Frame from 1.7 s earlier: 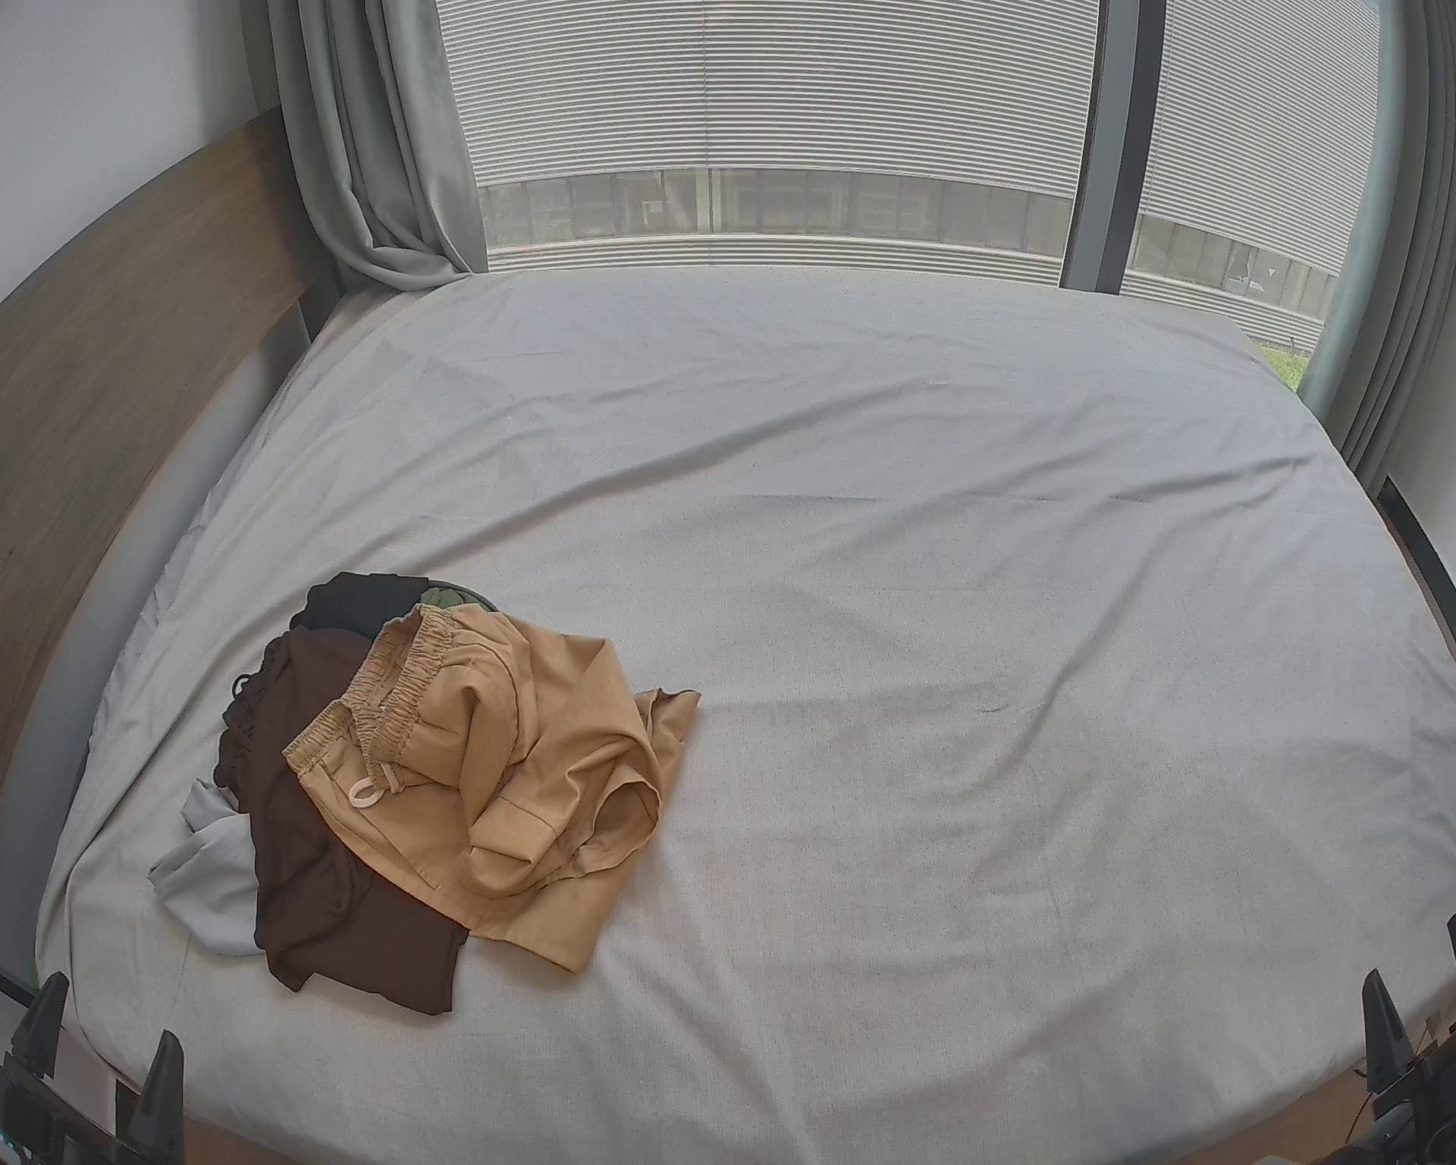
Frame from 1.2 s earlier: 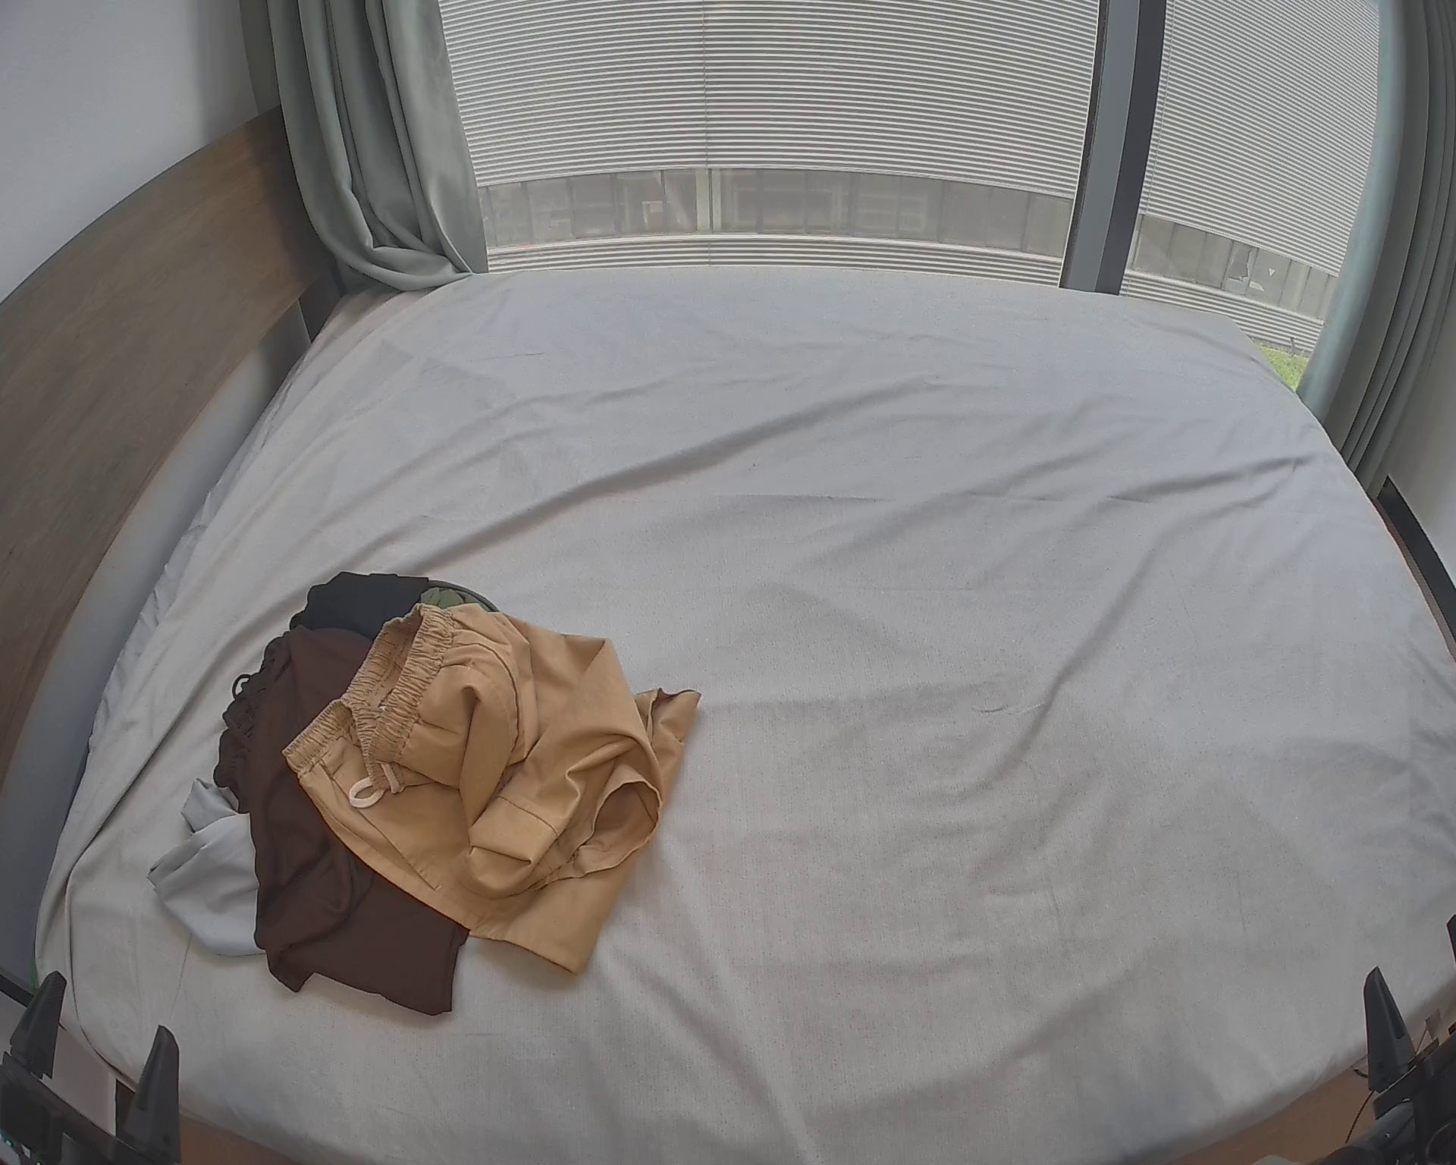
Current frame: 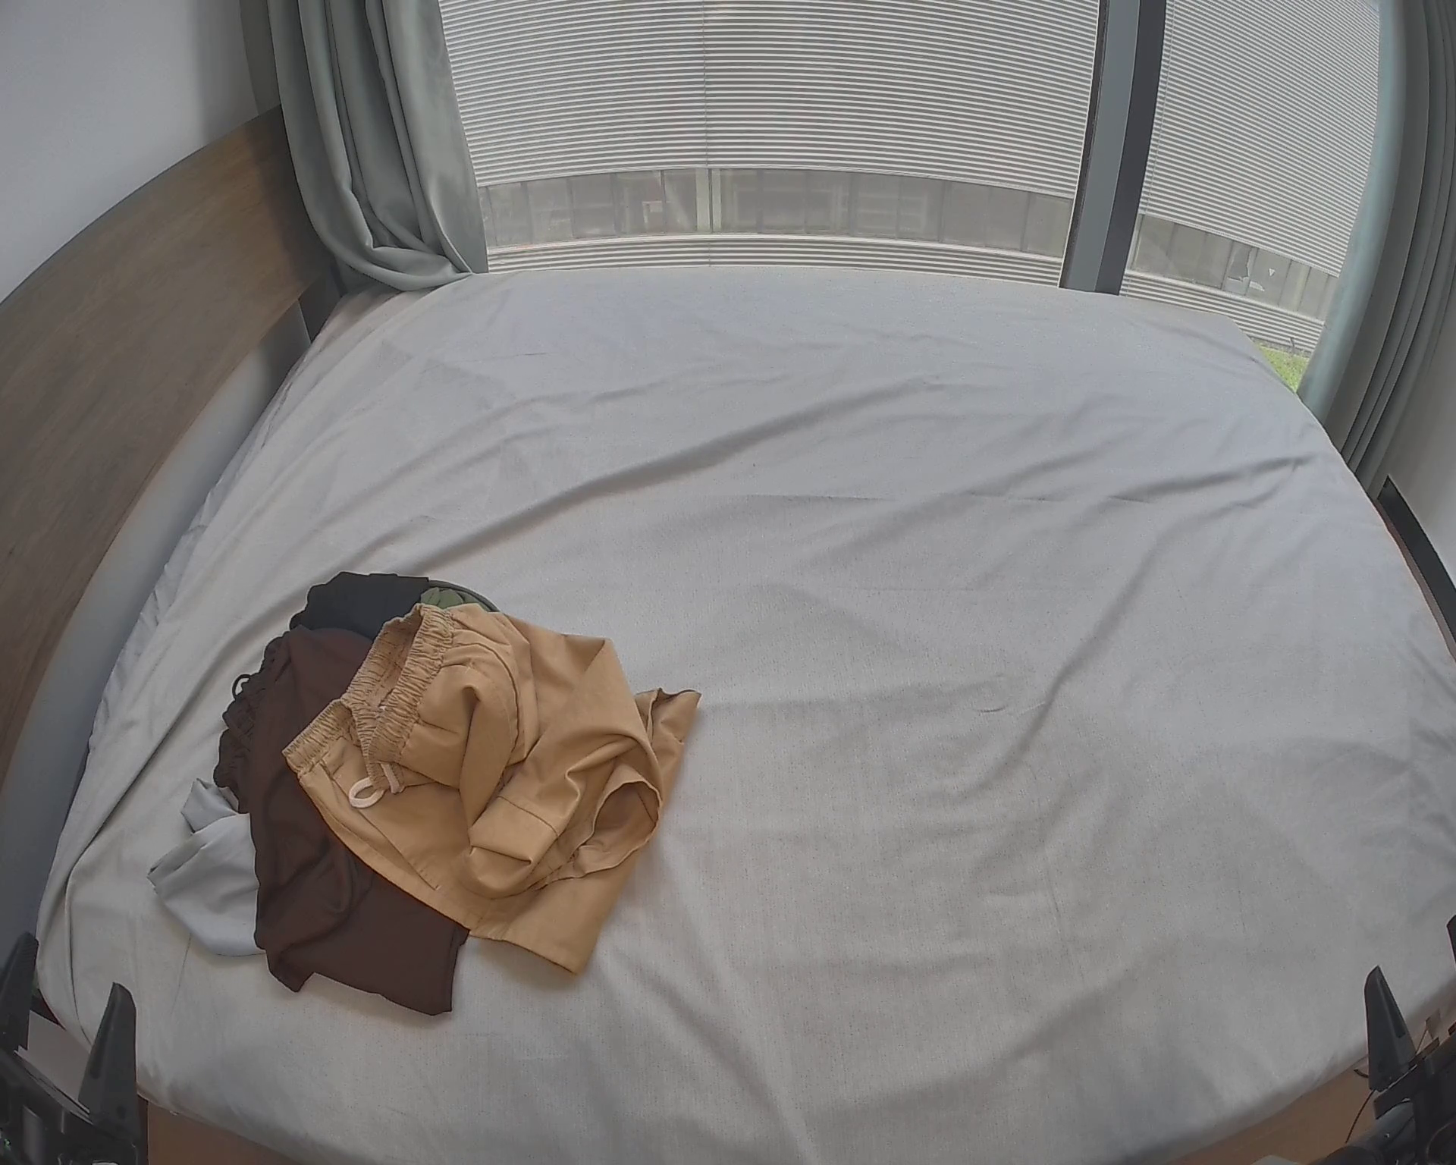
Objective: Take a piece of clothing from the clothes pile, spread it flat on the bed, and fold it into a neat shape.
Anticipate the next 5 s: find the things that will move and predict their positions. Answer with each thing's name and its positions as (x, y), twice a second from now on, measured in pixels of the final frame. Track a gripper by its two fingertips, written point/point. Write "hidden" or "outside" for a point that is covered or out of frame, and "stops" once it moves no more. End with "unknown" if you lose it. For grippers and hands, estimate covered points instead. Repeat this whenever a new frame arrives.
robot's left gripper: (32, 934)/(118, 986) (31, 854)/(100, 903) (56, 724)/(119, 734) (142, 627)/(223, 615) (244, 601)/(338, 582) (269, 629)/(358, 602) (305, 621)/(391, 597) (325, 637)/(405, 611) (348, 653)/(426, 628) (371, 664)/(447, 640) (397, 665)/(470, 642)

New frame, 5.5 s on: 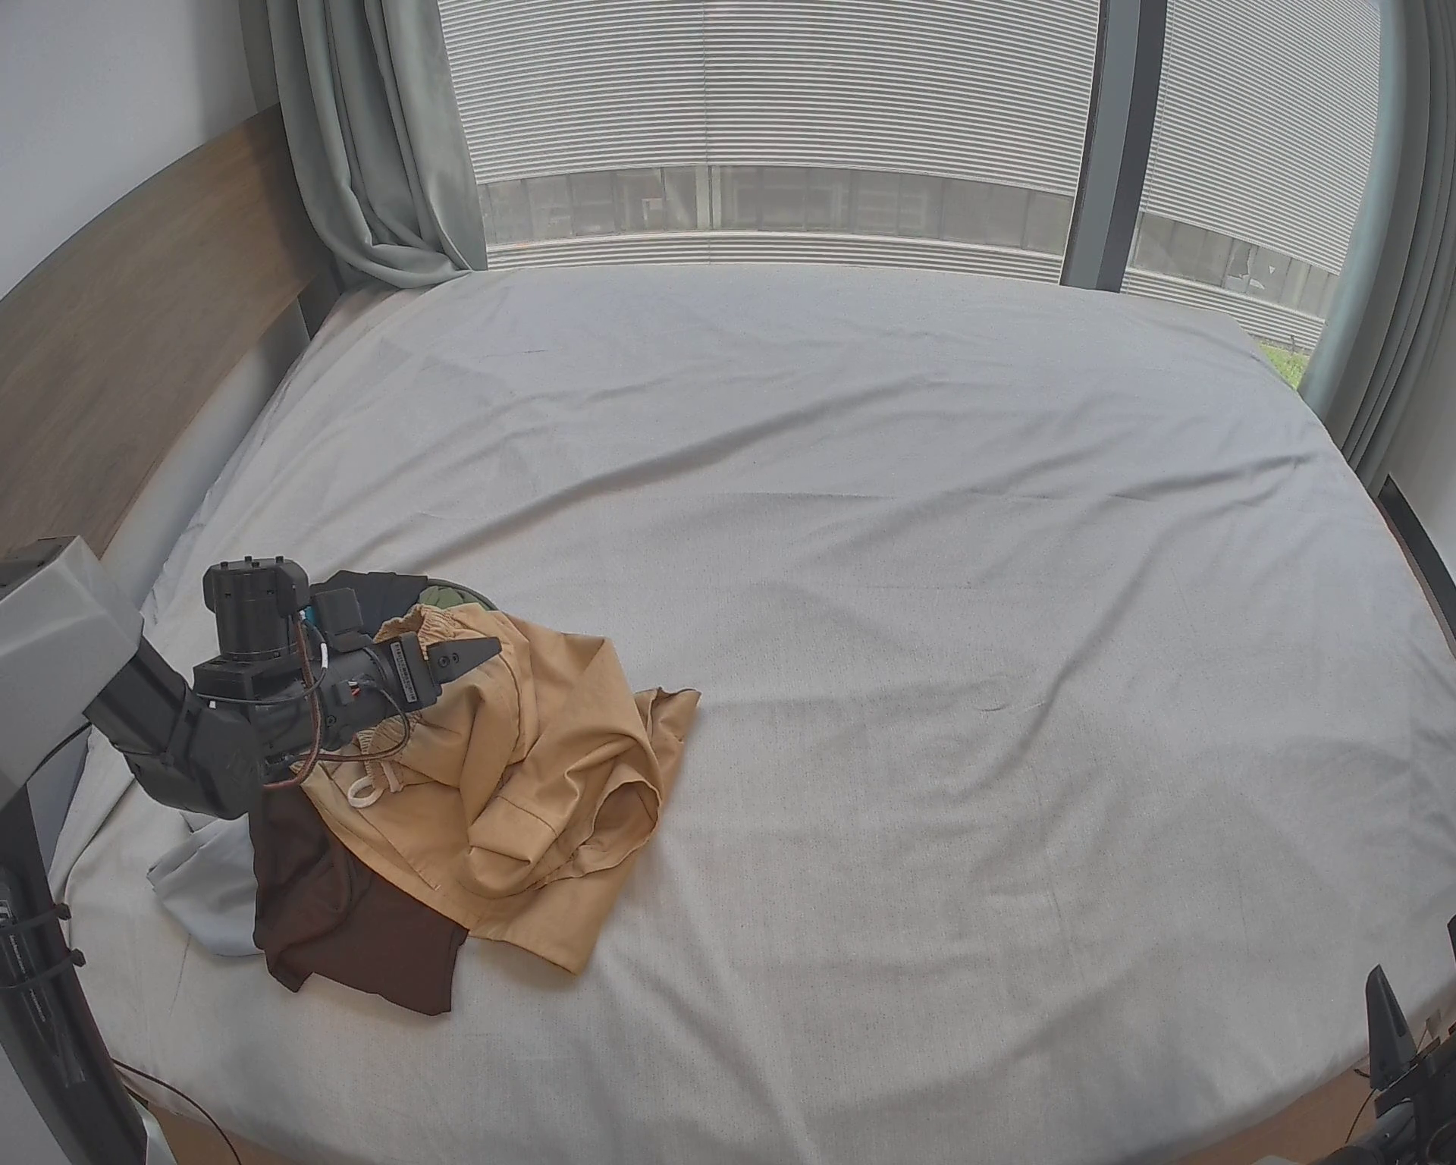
tan drawstring shorts: (501, 769) (501, 769) (502, 770) (503, 770) (503, 765) (505, 762) (511, 764) (514, 759) (514, 751) (539, 744) (571, 740)
robot's left gripper: (422, 665)/(495, 643) (429, 662)/(500, 637) (463, 658)/(467, 656) (453, 656)/(456, 654) (413, 656)/(416, 653) (406, 643)/(408, 639) (435, 634)/(438, 630) (472, 623)/(473, 619) (475, 534)/(476, 528) (530, 513)/(532, 506) (582, 496)/(584, 489)

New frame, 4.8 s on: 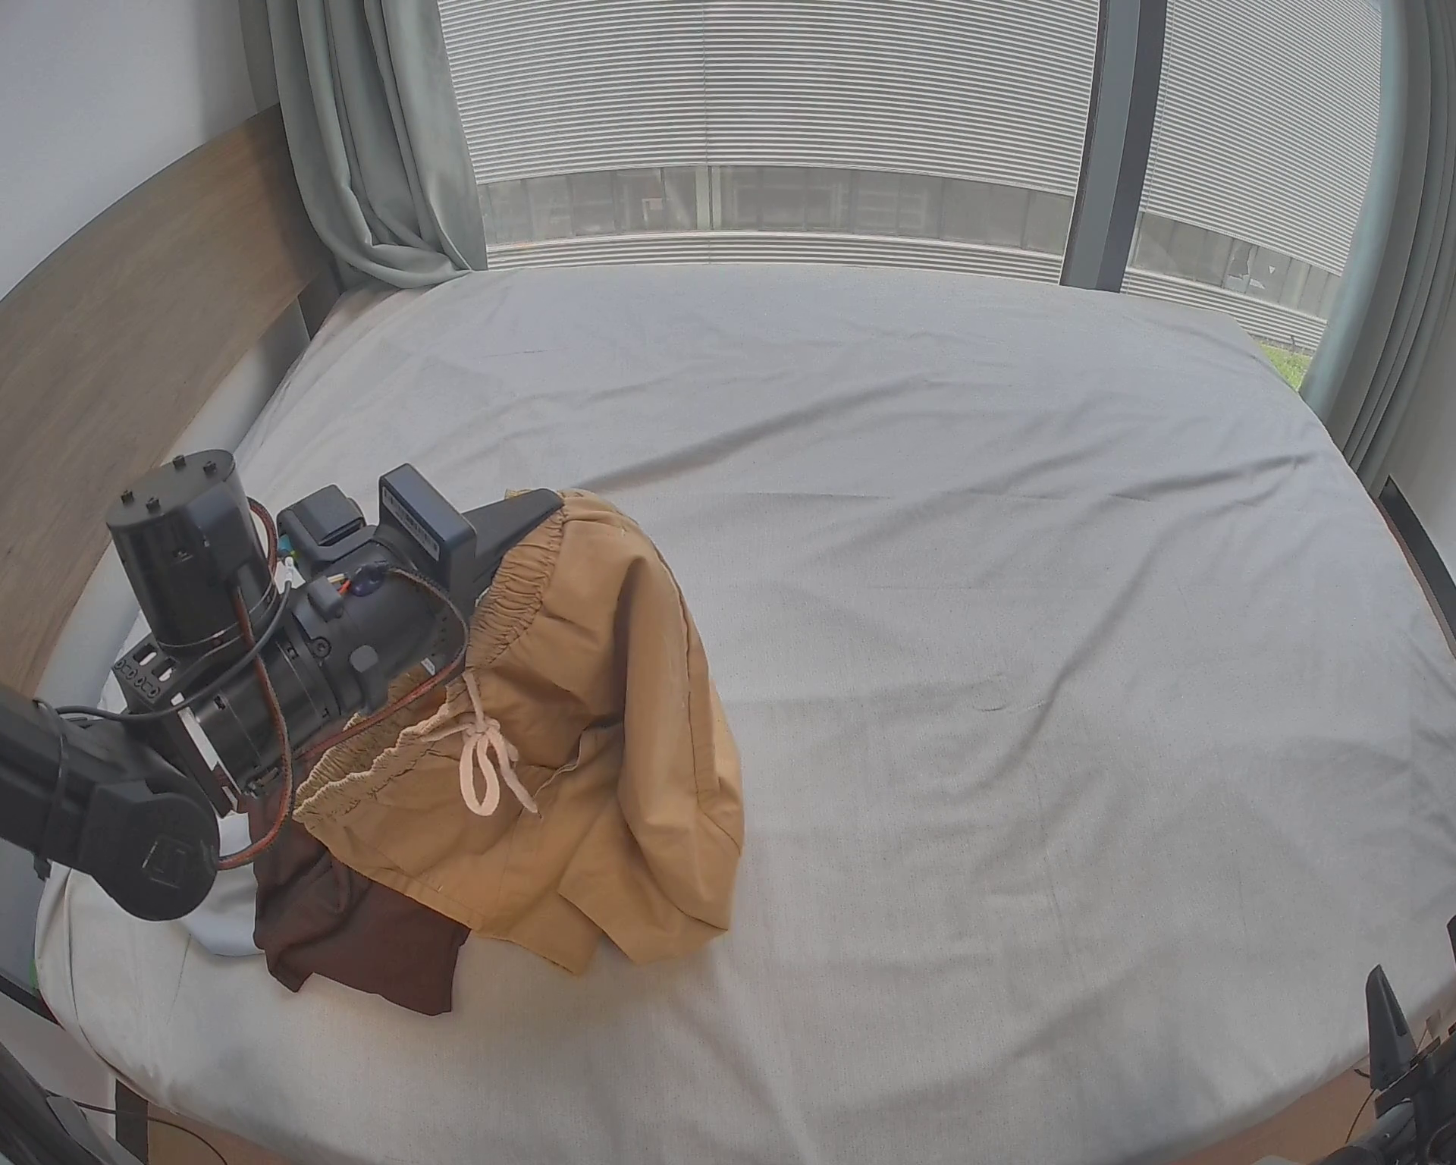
tan drawstring shorts: (555, 742) (594, 737) (640, 735) (695, 734) (768, 736) (842, 728) (832, 743) (822, 757) (777, 776) (729, 799) (724, 820)
robot's left gripper: (551, 505)/(553, 498) (630, 475)/(632, 467) (704, 454)/(706, 446) (765, 422)/(768, 413) (856, 412)/(859, 402) (948, 381)/(948, 370) (981, 306)/(979, 293) (830, 433)/(830, 424) (630, 523)/(630, 516) (492, 600)/(494, 595) (477, 684)/(481, 682)

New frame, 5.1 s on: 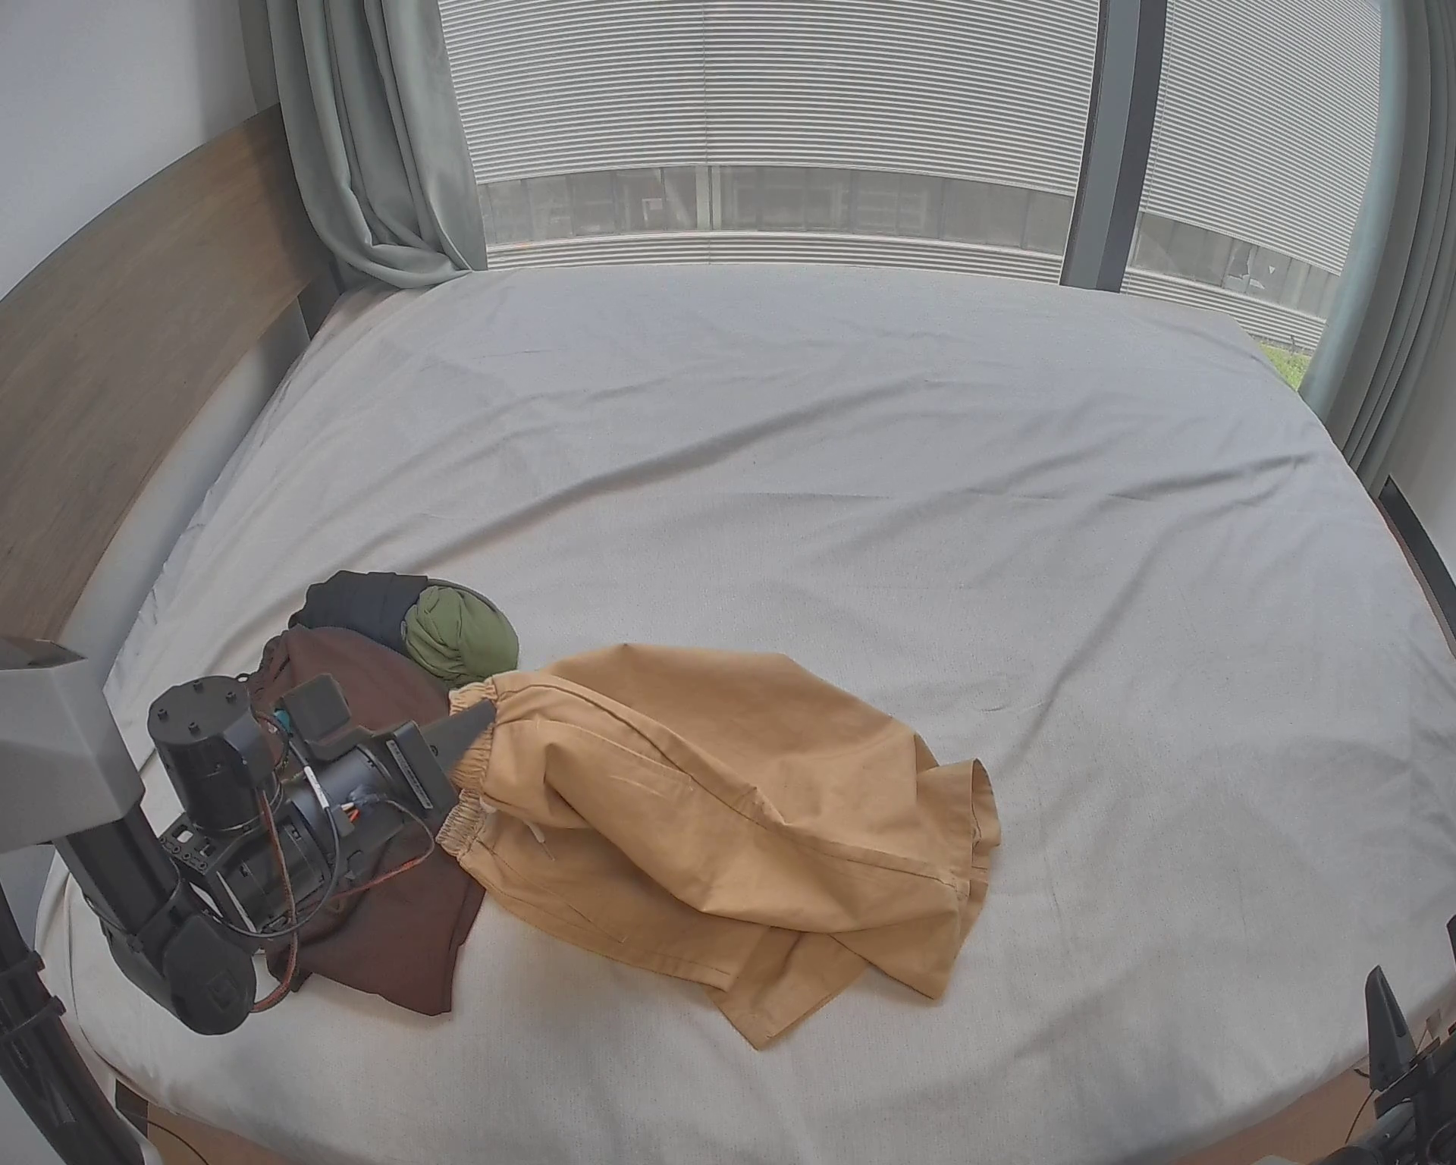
robot's right gripper: (1381, 963)/(1454, 916) (1381, 963)/(1454, 915) (1439, 912)/outside outside (1376, 553)/(1405, 574) (1189, 659)/(1246, 666) (1099, 735)/(1158, 745) (1026, 814)/(1089, 821) (984, 821)/(1042, 840) (952, 874)/(1008, 901) (926, 867)/(980, 900)

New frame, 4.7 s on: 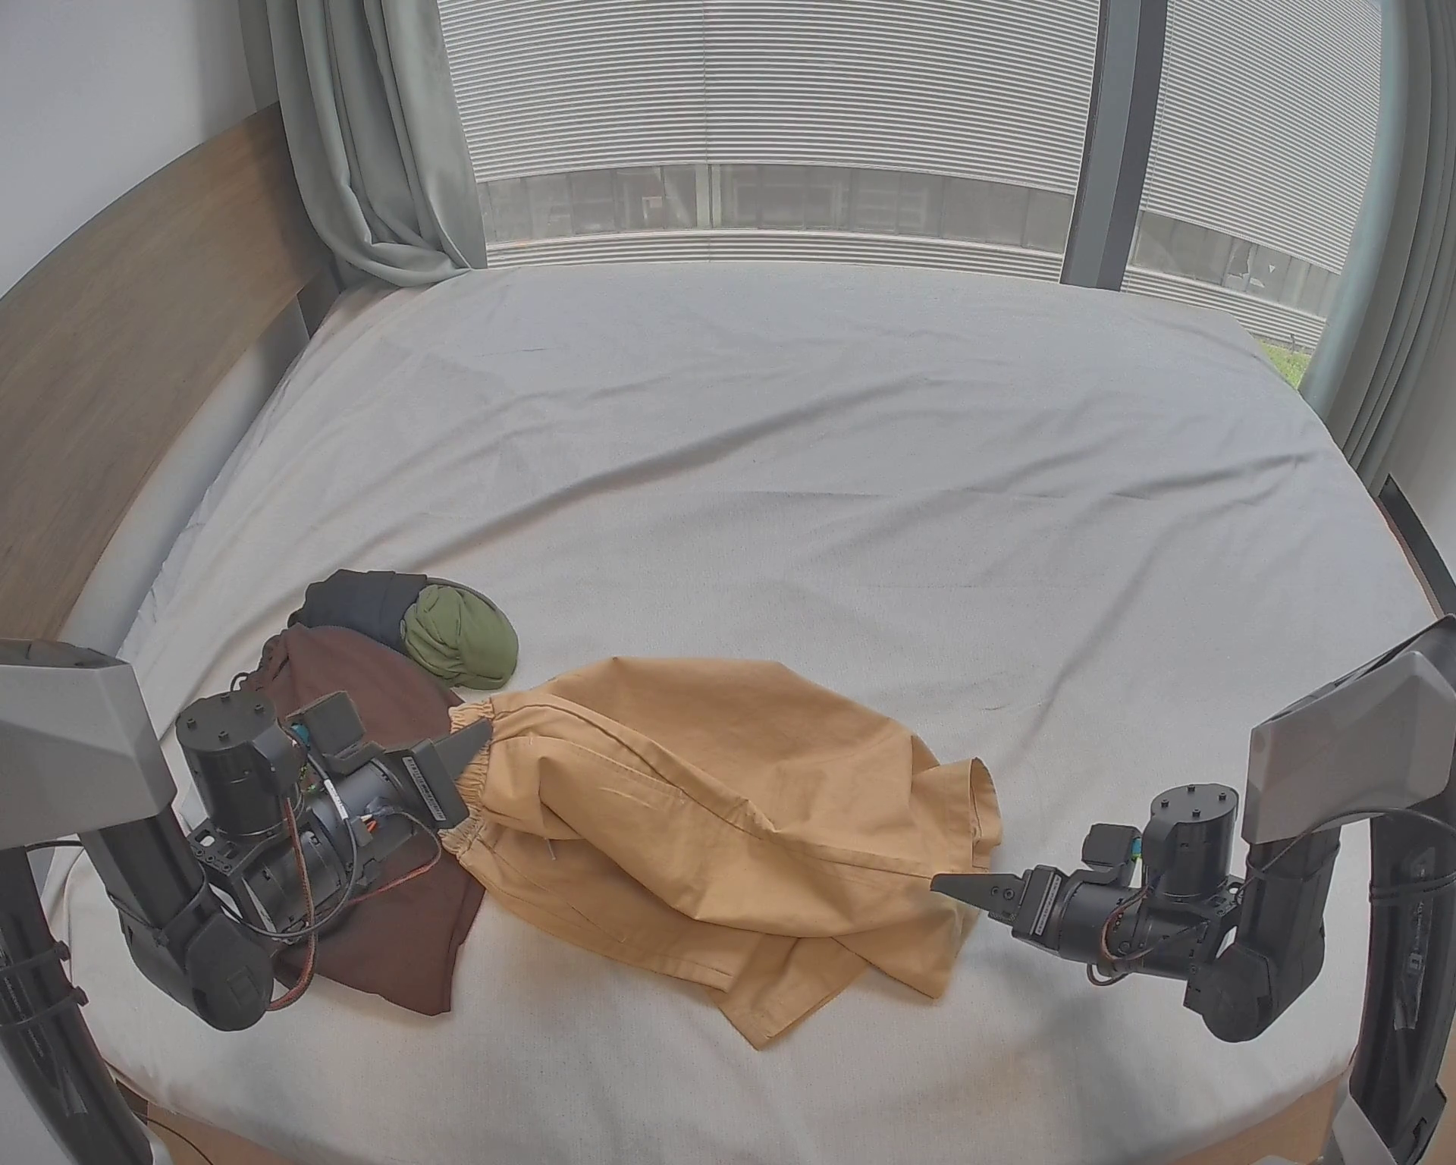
tan drawstring shorts: (726, 828) (726, 828) (726, 828) (727, 828) (727, 828) (728, 828) (729, 828) (731, 826) (734, 822) (738, 812) (742, 797)
robot's left gripper: (481, 725)/(486, 724) (480, 722)/(485, 721) (480, 719)/(485, 718) (481, 719)/(486, 719) (481, 720)/(486, 719) (481, 719)/(486, 718) (481, 720)/(486, 719) (483, 721)/(488, 721) (485, 713)/(490, 712) (477, 680)/(481, 678) (457, 645)/(461, 643)
robot's right gripper: (939, 876)/(996, 904) (917, 866)/(970, 901) (903, 861)/(953, 901) (940, 830)/(975, 875) (928, 846)/(965, 885) (901, 857)/(941, 893) (923, 877)/(925, 879) (952, 847)/(954, 849) (991, 813)/(992, 814) (1024, 785)/(1025, 786) (1069, 726)/(1070, 728)

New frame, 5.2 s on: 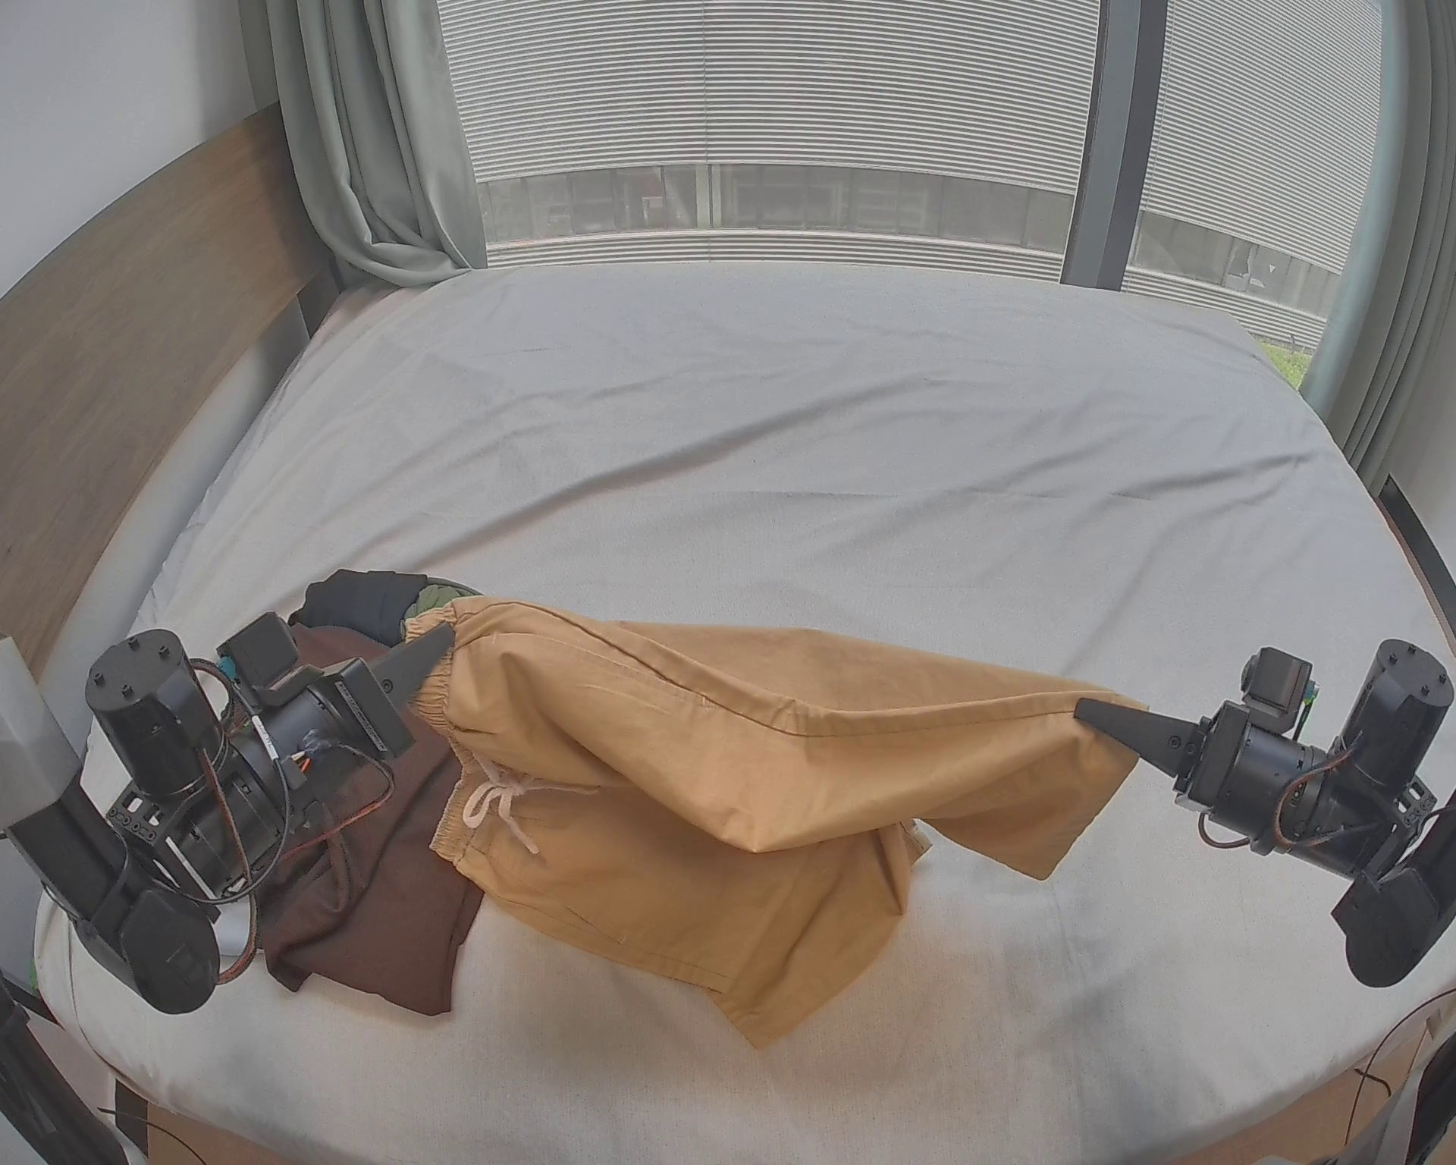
tan drawstring shorts: (744, 790) (749, 778) (752, 772) (755, 766) (753, 765) (738, 743) (728, 734) (730, 731) (735, 728) (735, 735) (719, 774)
robot's left gripper: (441, 630)/(445, 629) (437, 624)/(441, 623) (431, 626)/(435, 624) (432, 630)/(436, 628) (432, 627)/(436, 626) (409, 590)/(413, 588) (427, 560)/(431, 558) (452, 550)/(456, 548) (470, 521)/(473, 519) (481, 533)/(486, 530) (451, 530)/(511, 486)
robot's right gripper: (1083, 702)/(1083, 703) (1111, 668)/(1112, 669) (1123, 654)/(1124, 656) (1135, 647)/(1135, 649) (1133, 652)/(1133, 654) (1112, 592)/(1113, 594) (1076, 566)/(1077, 567) (1050, 570)/(1052, 572) (1039, 552)/(1041, 553) (1032, 552)/(1034, 554) (1021, 546)/(1056, 576)

